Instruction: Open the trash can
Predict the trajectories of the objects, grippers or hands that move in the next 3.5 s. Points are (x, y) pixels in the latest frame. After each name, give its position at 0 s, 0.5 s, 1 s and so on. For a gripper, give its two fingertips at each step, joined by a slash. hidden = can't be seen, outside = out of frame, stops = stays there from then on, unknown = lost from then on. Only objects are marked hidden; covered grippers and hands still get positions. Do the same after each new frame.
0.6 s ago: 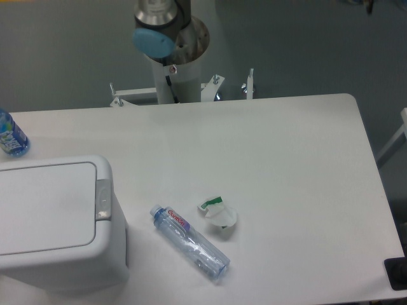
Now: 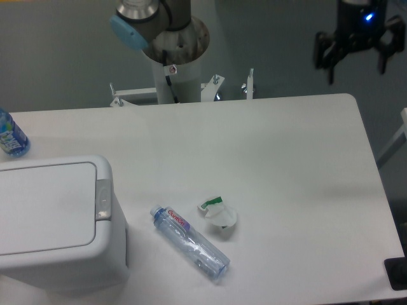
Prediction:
gripper: (384, 69)/(334, 80) (314, 130)/(265, 143) (228, 181)/(175, 190) (174, 193)/(121, 200) (160, 200)/(108, 207) stops

